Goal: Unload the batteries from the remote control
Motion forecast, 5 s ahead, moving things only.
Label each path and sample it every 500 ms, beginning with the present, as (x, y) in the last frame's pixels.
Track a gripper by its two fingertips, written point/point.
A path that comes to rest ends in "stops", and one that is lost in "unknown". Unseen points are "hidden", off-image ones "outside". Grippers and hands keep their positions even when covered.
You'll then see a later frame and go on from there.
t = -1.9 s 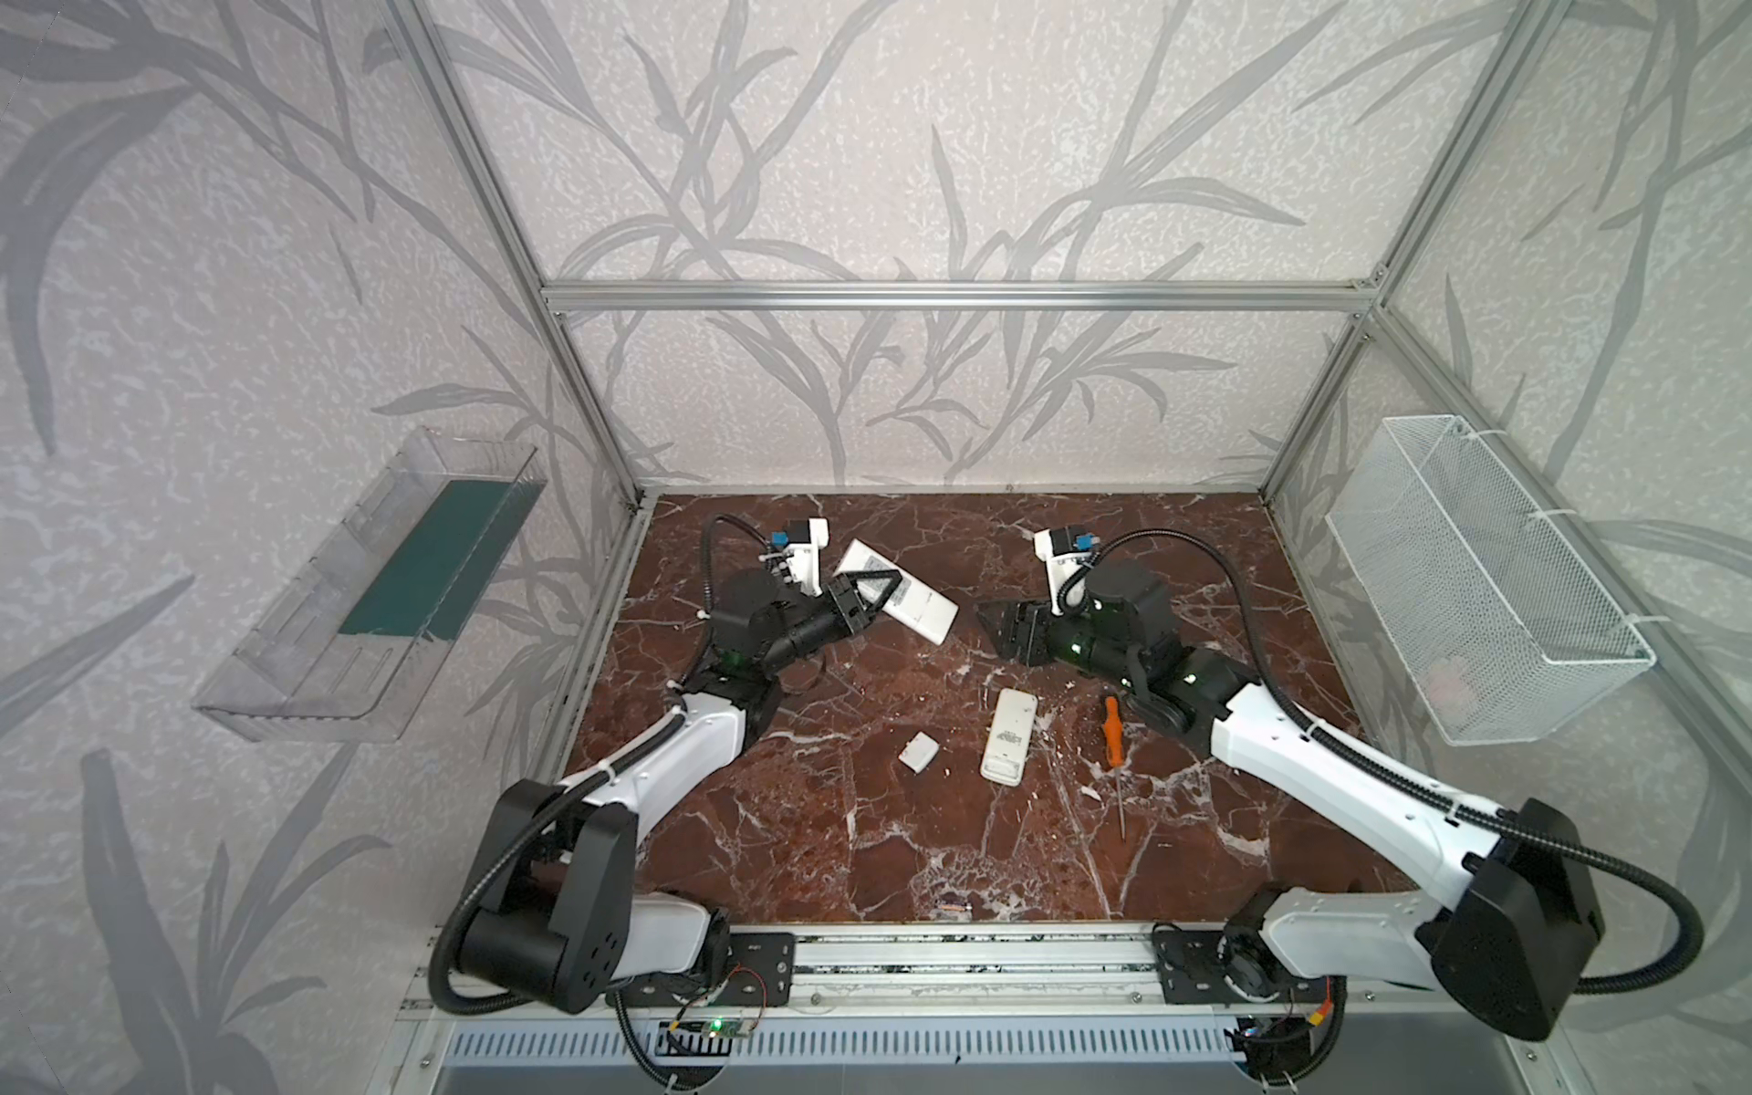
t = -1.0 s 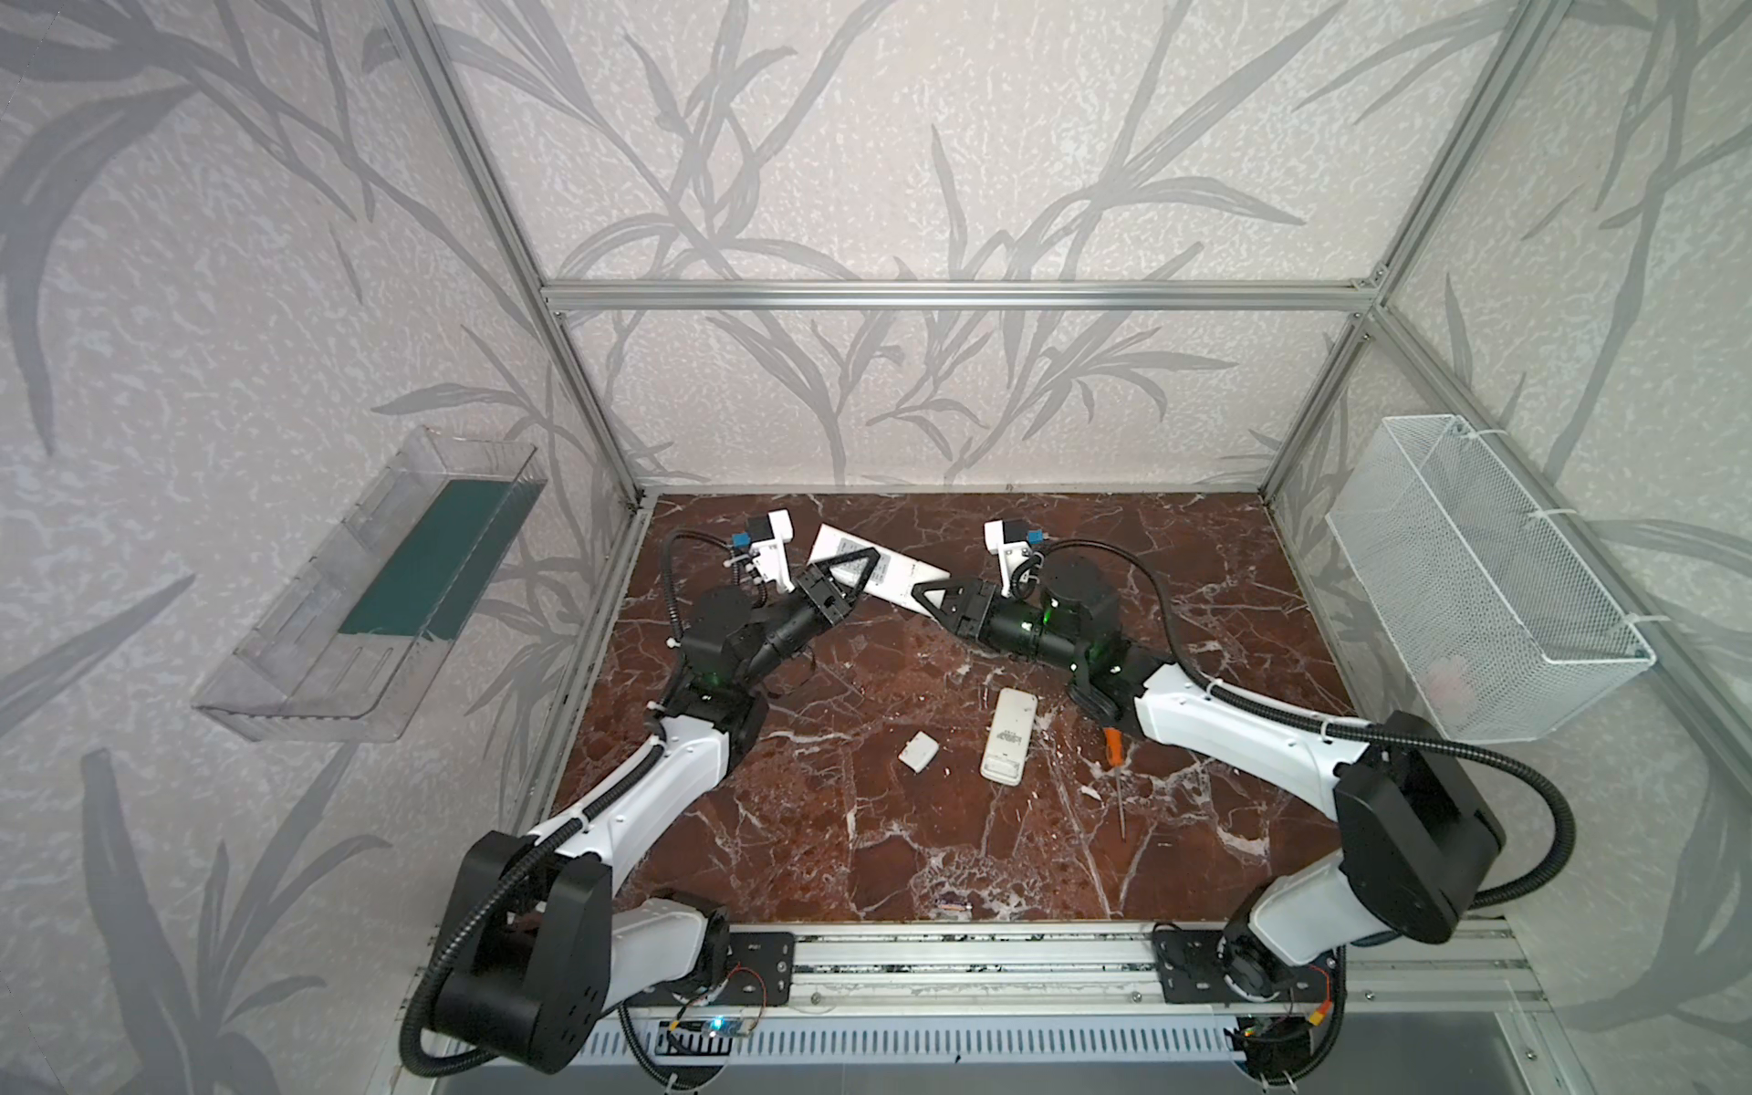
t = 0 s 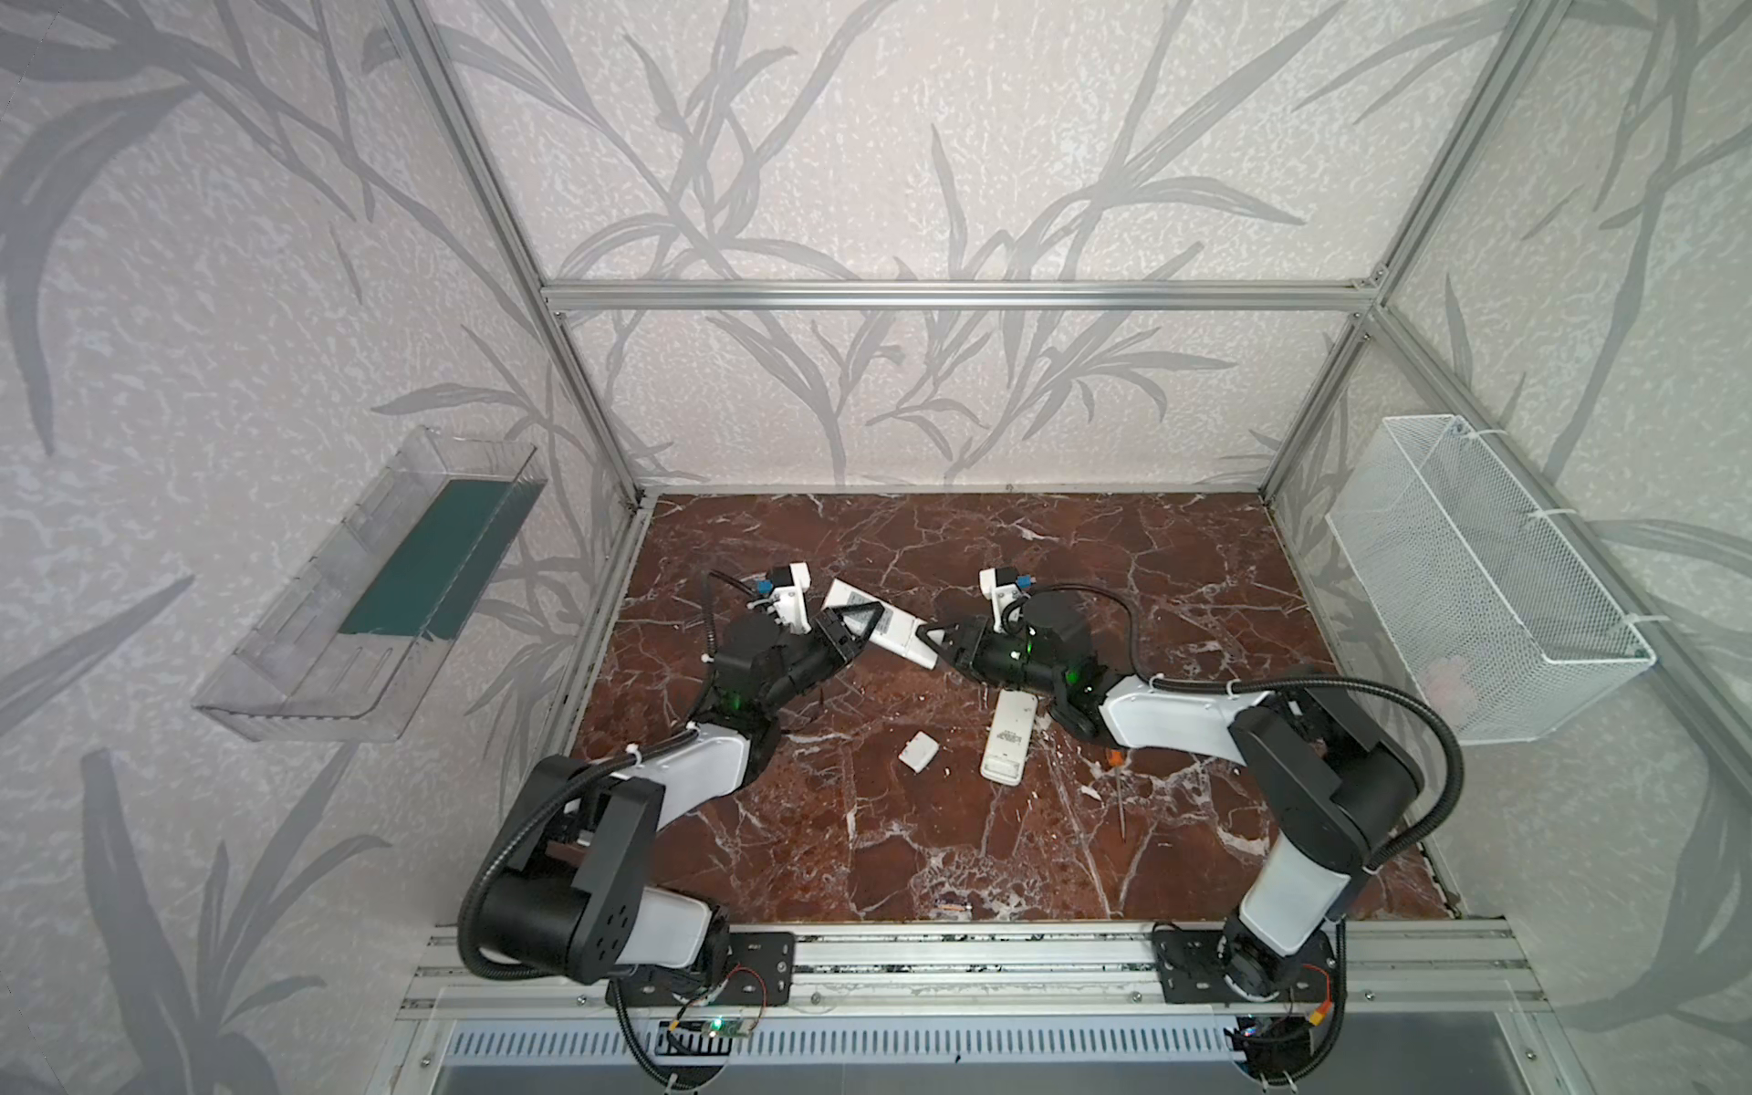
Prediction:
long white remote control: (884, 624) (891, 660) (905, 665) (907, 666) (869, 681) (857, 728) (861, 719) (865, 701) stops
white battery cover: (920, 643) (924, 683) (944, 705) (971, 723) stops
robot's left gripper: (880, 614)/(883, 612) (889, 654)/(892, 651) (898, 649)/(903, 648) (914, 650)/(921, 651) (852, 632)/(859, 631) (861, 717)/(867, 714) (867, 697)/(872, 693) (840, 666)/(863, 662) (830, 641)/(853, 639) (844, 638)/(867, 638) (829, 632)/(860, 635)
robot's right gripper: (921, 629)/(931, 638) (937, 672)/(950, 683) (945, 678)/(962, 685) (943, 677)/(963, 678) (938, 671)/(960, 666) (957, 688)/(984, 682) (1094, 677)/(1132, 681) (1123, 721)/(1166, 729) (1122, 751)/(1165, 760) (1103, 757)/(1141, 762) (1104, 759)/(1117, 760)

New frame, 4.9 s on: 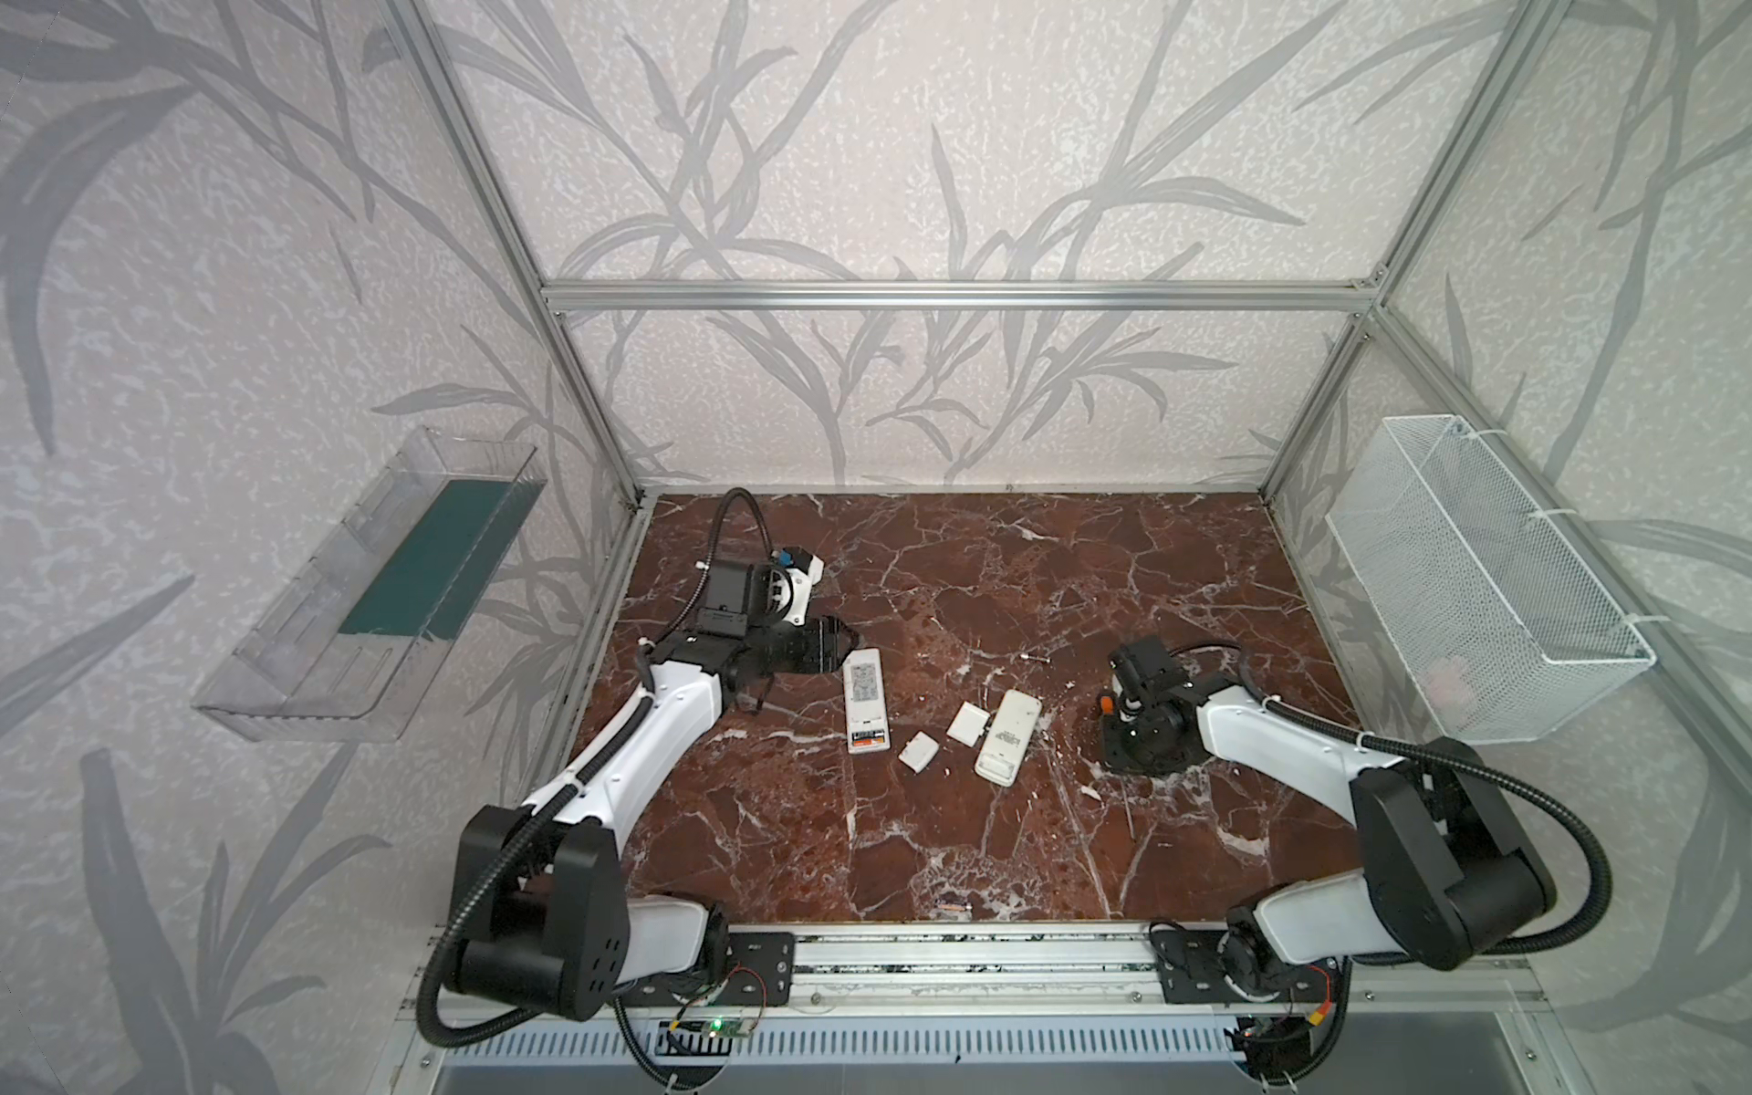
orange-handled screwdriver: (1111, 745) (1061, 708) (1011, 672) (981, 662) (929, 670) (900, 667) (899, 664) (897, 668) (895, 671) hidden hidden
robot's left gripper: (832, 636)/(860, 638) (880, 636)/(909, 636) (962, 626)/(1001, 623) (984, 629)/(997, 629) (929, 617)/(942, 622) (910, 628)/(922, 636) (895, 603)/(923, 611) (901, 622)/(925, 618) (892, 637)/(905, 638) (833, 672)/(849, 675) (835, 663)/(852, 665)
robot's right gripper: (1107, 761)/(1122, 763) (1085, 722)/(1098, 720) (1009, 679)/(1020, 671) (969, 674)/(980, 665) (979, 676)/(1003, 656) (904, 712)/(918, 690) (898, 686)/(899, 684) (916, 675)/(917, 672) (914, 690)/(934, 659) (900, 704)/(924, 692) (870, 701)/(894, 691)

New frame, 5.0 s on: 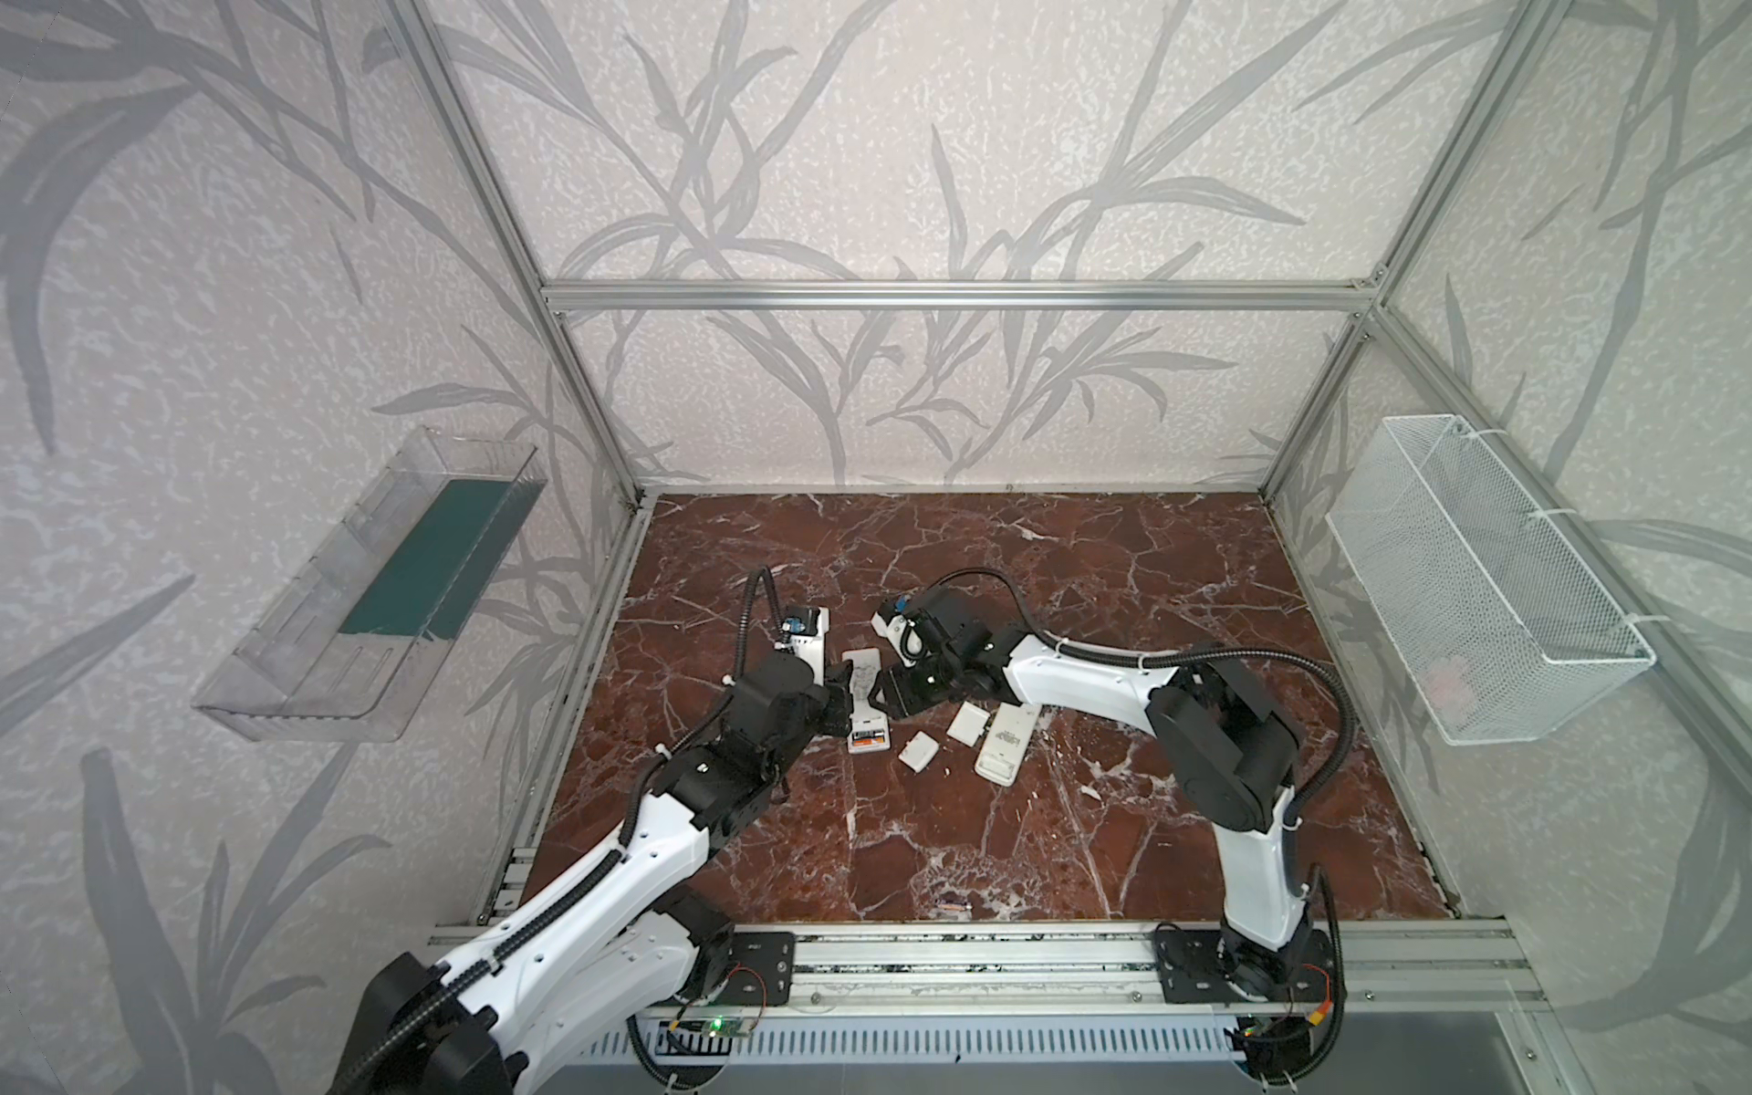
orange-handled screwdriver: hidden (854, 723) (854, 723) hidden hidden hidden hidden (833, 734) (820, 734) (804, 737) (800, 737)
robot's left gripper: (835, 663)/(852, 665) (839, 669)/(856, 671) (840, 671)/(857, 673) (847, 672)/(864, 674) (845, 672)/(863, 674) (843, 673)/(860, 674) (832, 679)/(850, 678) (813, 692)/(830, 688) (797, 701)/(812, 695) (781, 712)/(792, 704) (776, 713)/(786, 703)
robot's right gripper: (870, 701)/(894, 691) (872, 709)/(896, 699) (873, 709)/(895, 700) (879, 714)/(890, 709) (879, 726)/(886, 724) (880, 728)/(886, 726) (874, 732)/(893, 726) (862, 696)/(881, 689) stops

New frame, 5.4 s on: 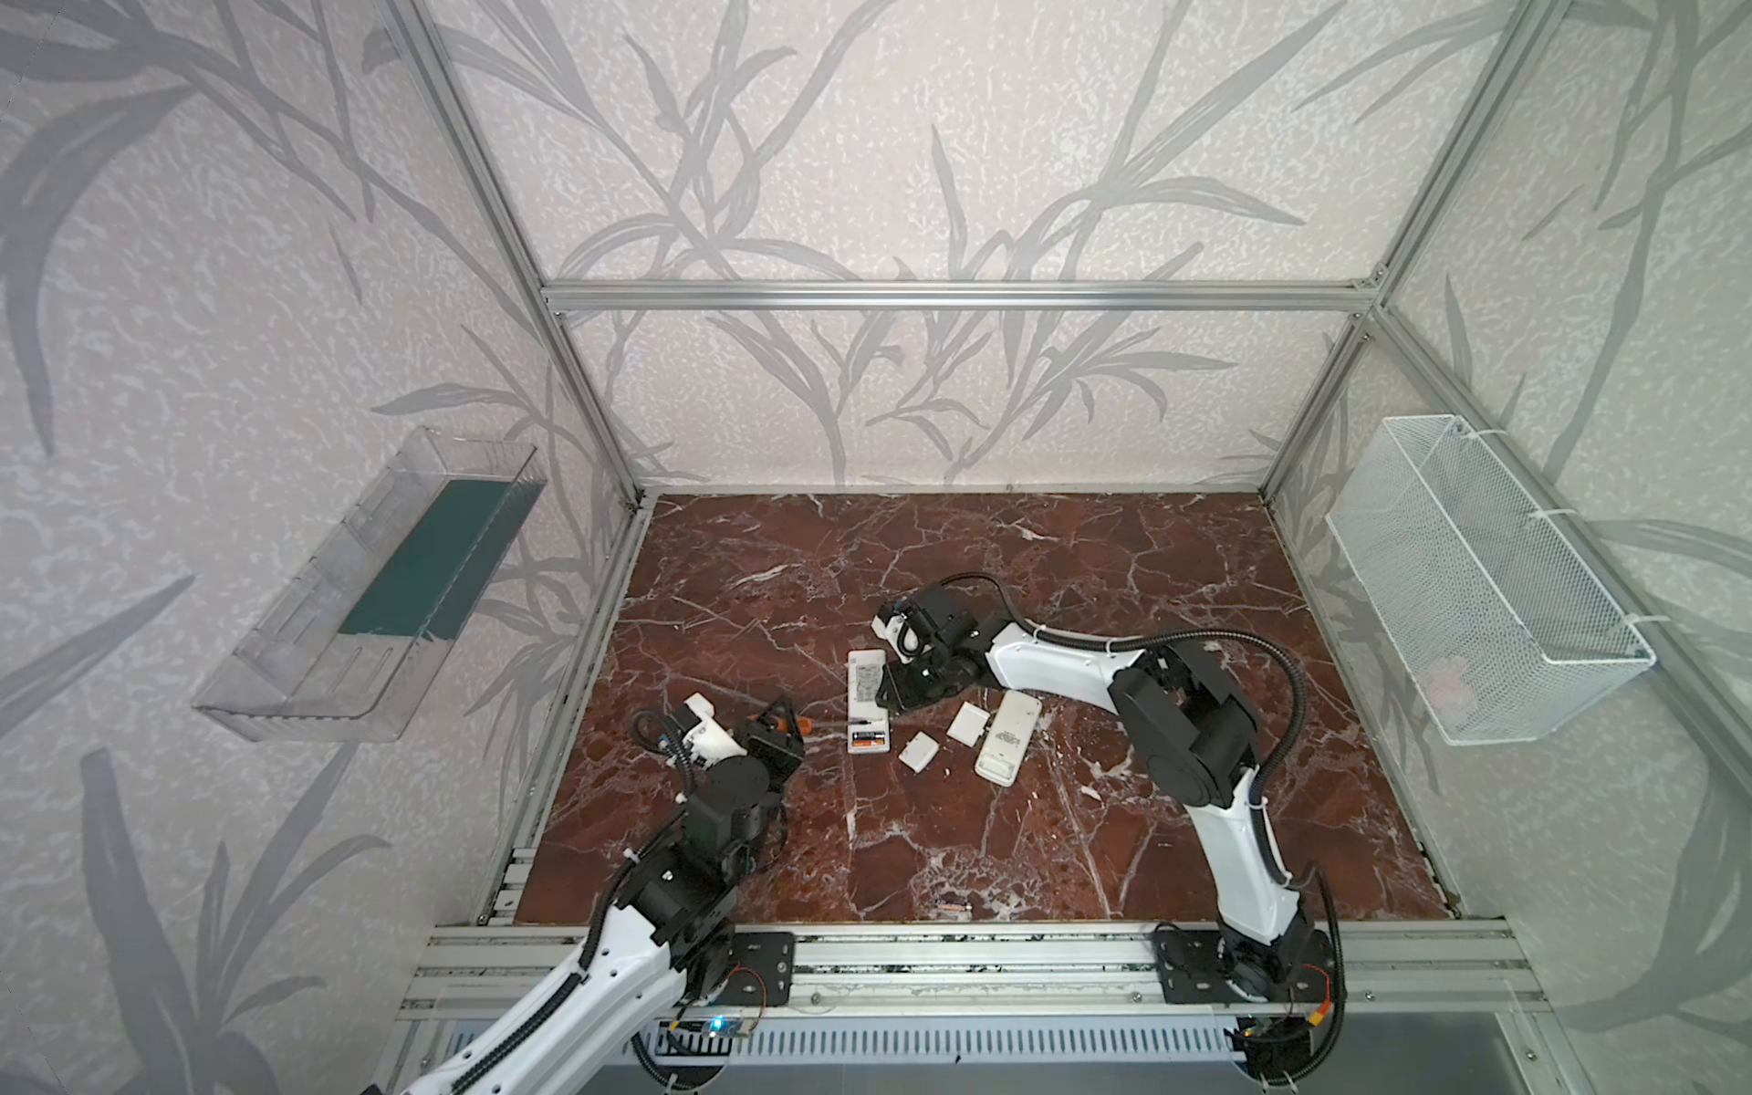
robot's left gripper: (779, 709)/(788, 699) (785, 703)/(797, 694) (784, 697)/(797, 689) (789, 694)/(802, 686) (789, 693)/(803, 686) (787, 695)/(800, 688) (797, 689)/(811, 683) (832, 681)/(849, 679) (782, 704)/(793, 696) (772, 720)/(778, 710) (773, 726)/(778, 715)

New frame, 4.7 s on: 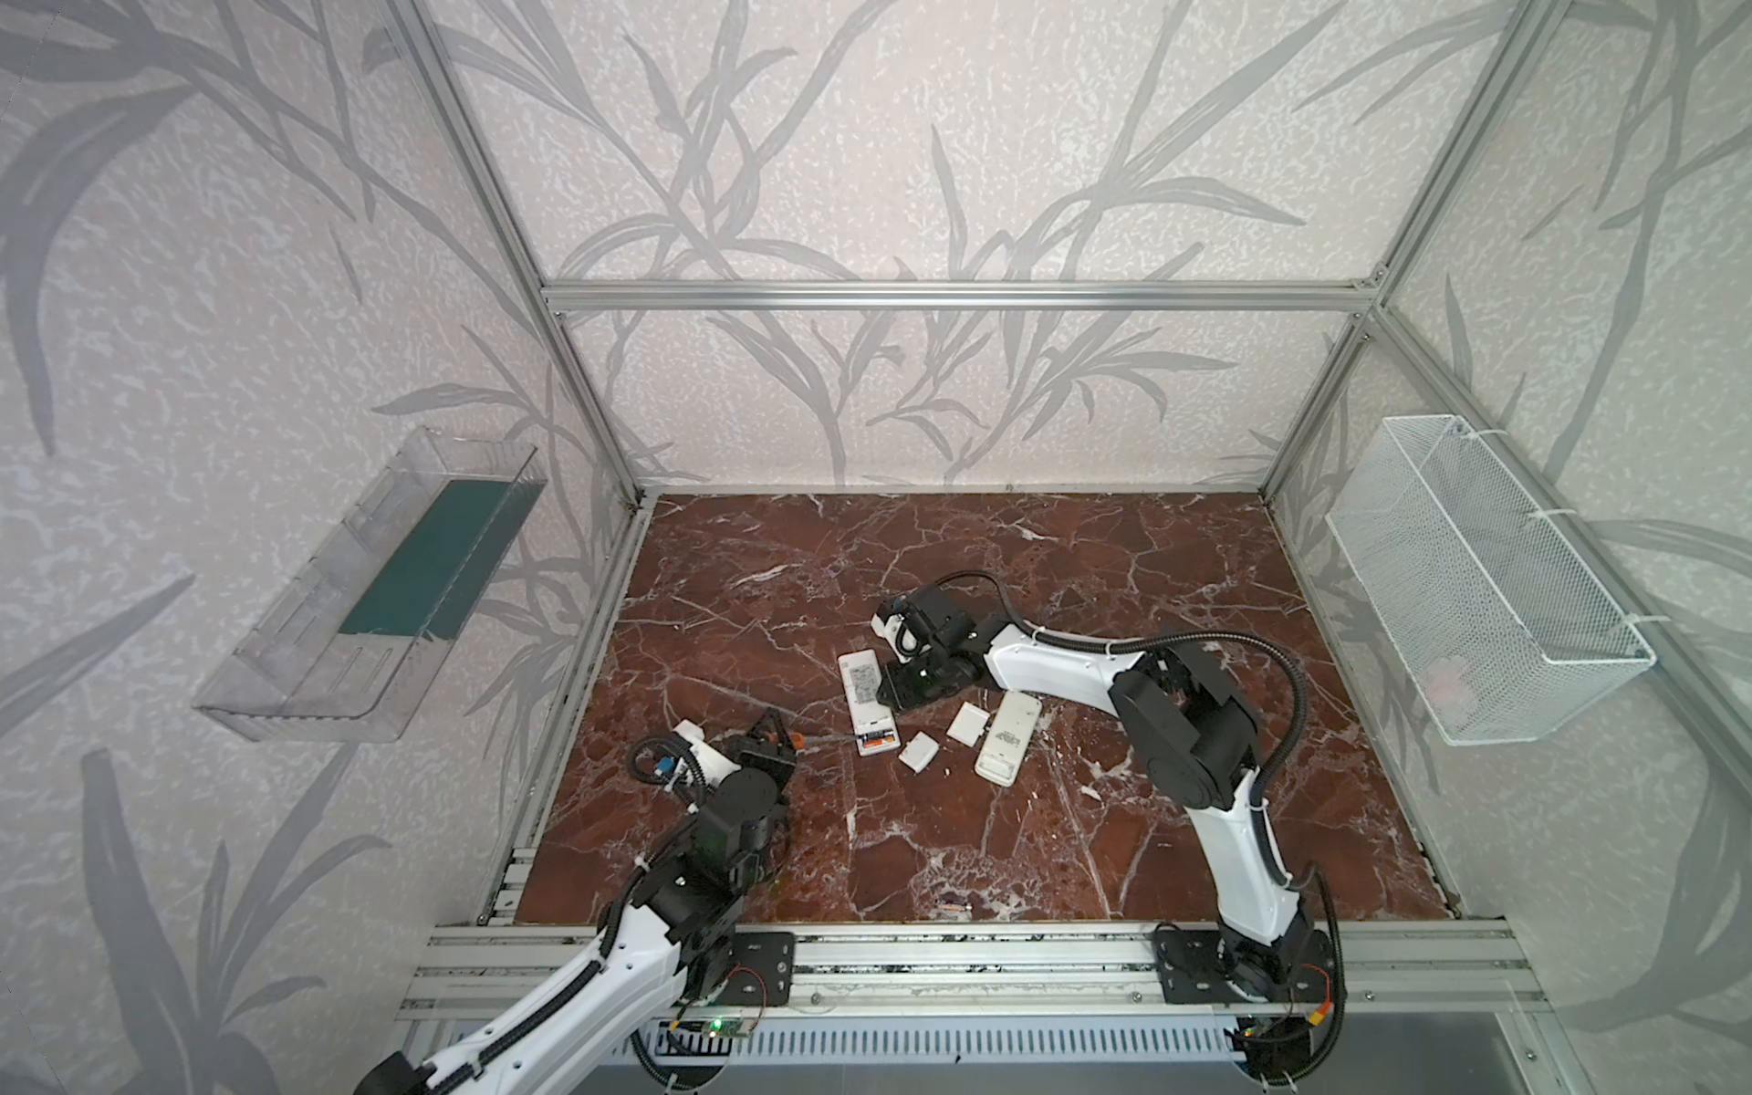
orange-handled screwdriver: (797, 742) (799, 742) (816, 734) (829, 709) (809, 696) (794, 690) hidden (788, 708) (789, 706) (794, 704) hidden
robot's left gripper: (772, 724)/(778, 713) (773, 723)/(778, 712) (779, 719)/(783, 708) (794, 682)/(801, 672) (792, 654)/(807, 647) (764, 663)/(780, 657) (758, 676)/(774, 670) (760, 658)/(774, 650) (761, 663)/(774, 654) (764, 663)/(778, 654) (790, 660)/(806, 652)
robot's right gripper: (877, 702)/(885, 699) (877, 701)/(885, 699) (877, 700)/(884, 698) (874, 706)/(888, 700) (895, 689)/(905, 685) (886, 740)/(893, 736) (844, 753)/(851, 750) (859, 699)/(866, 696) (853, 672)/(859, 669) (860, 685)/(866, 681) (859, 685)/(865, 681)

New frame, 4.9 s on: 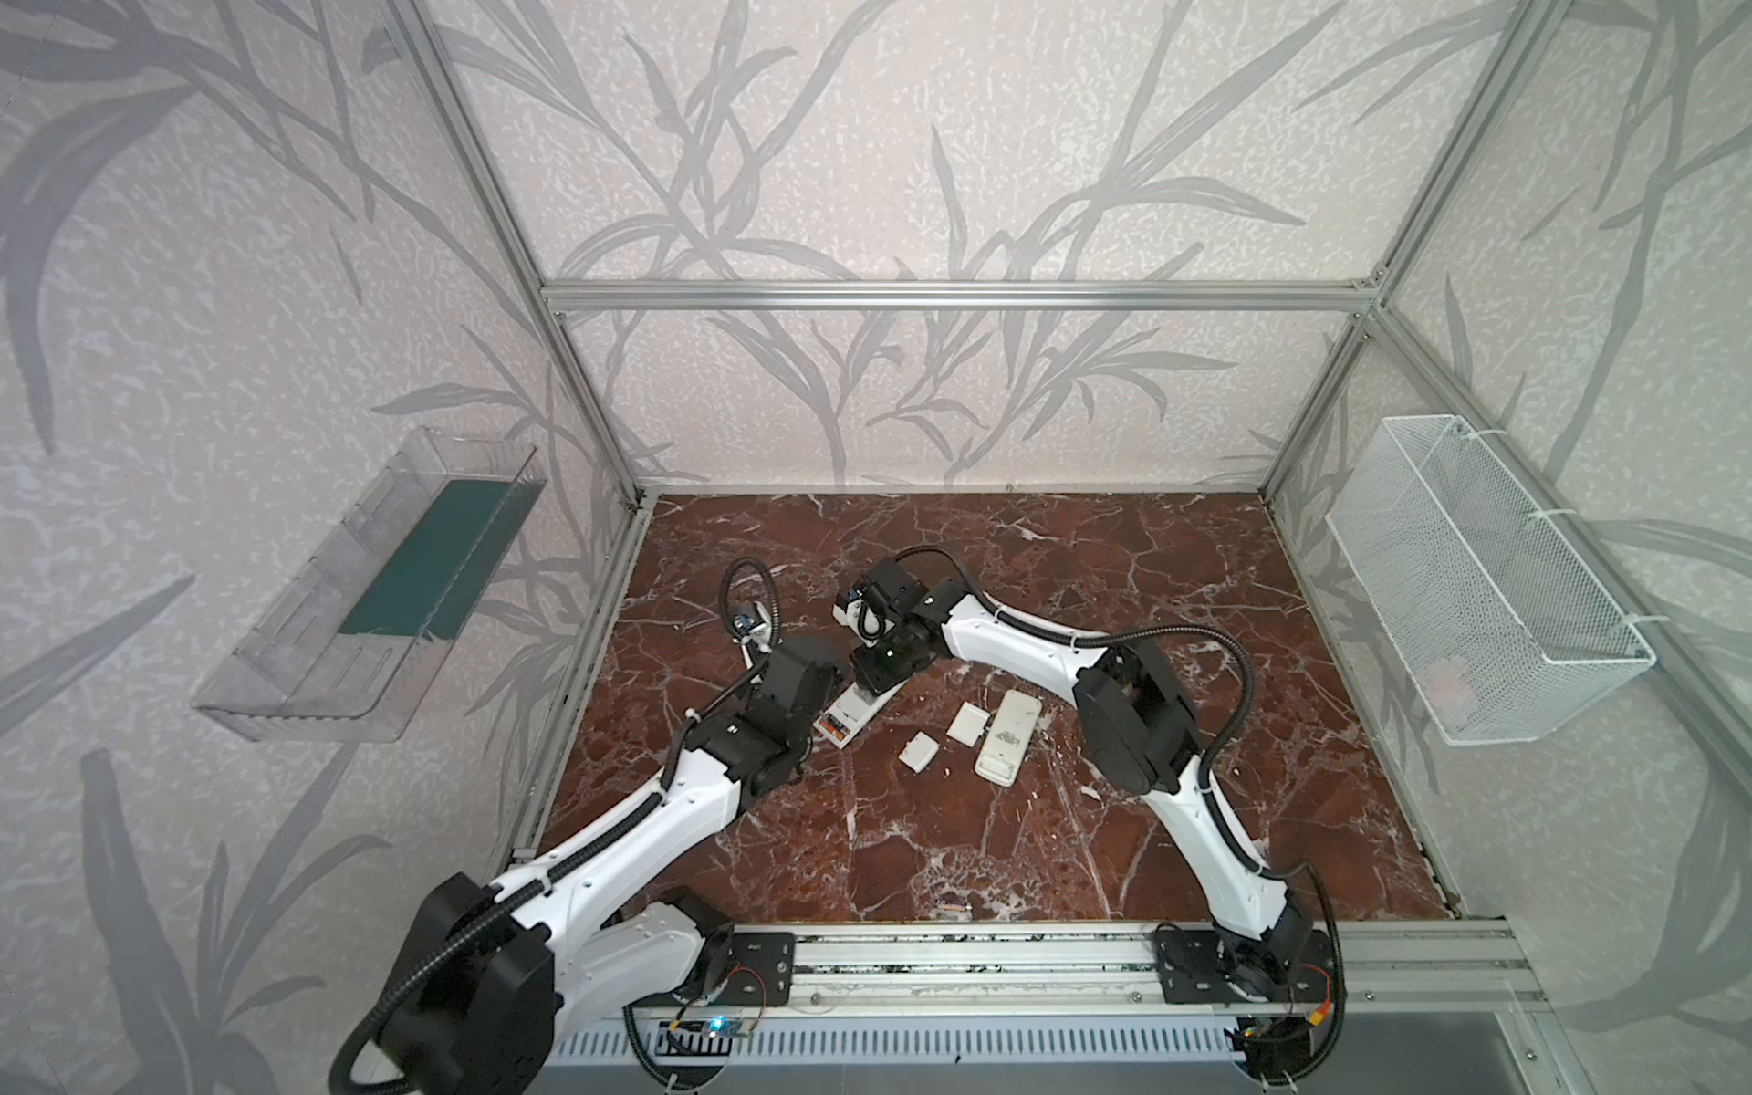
robot's left gripper: (785, 661)/(802, 653) (788, 681)/(803, 670) (757, 717)/(769, 704) (764, 680)/(779, 672) (769, 652)/(784, 648) (789, 661)/(803, 659) (780, 656)/(796, 655) (790, 664)/(804, 663) stops
robot's right gripper: (859, 685)/(865, 681) (859, 686)/(866, 682) (861, 687)/(867, 684) (866, 691)/(877, 685) (900, 721)/(916, 714) (884, 703)/(899, 698) (871, 674)/(886, 670) (873, 671)/(892, 665) (852, 675)/(878, 666) (836, 685)/(861, 675) (836, 686)/(861, 676)

